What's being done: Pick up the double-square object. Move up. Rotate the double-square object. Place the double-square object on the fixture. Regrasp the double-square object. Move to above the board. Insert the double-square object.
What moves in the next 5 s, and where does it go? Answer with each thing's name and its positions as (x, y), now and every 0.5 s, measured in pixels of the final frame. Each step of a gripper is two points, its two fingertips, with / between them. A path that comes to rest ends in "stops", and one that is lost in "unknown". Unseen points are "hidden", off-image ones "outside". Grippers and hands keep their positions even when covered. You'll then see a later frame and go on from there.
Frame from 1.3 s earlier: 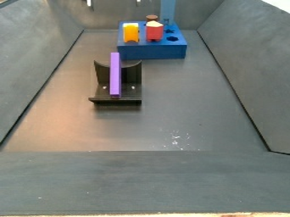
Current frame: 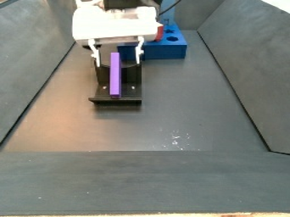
purple double-square block: (115, 75) (115, 74) (110, 66) (94, 41) (77, 15) (66, 1) hidden hidden hidden hidden hidden
gripper: (104, 69)/(137, 67) (103, 74)/(136, 72) (103, 62)/(119, 61) (88, 35)/(106, 35) (70, 4)/(92, 3) outside outside outside outside outside outside

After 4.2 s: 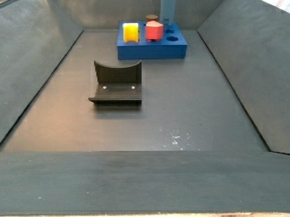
purple double-square block: hidden hidden hidden hidden hidden hidden (141, 0) (137, 2) (134, 5) (133, 12) (135, 14)
gripper: outside outside outside outside outside outside outside outside outside/(134, 3) (135, 6)/(135, 9) (135, 8)/(136, 11)

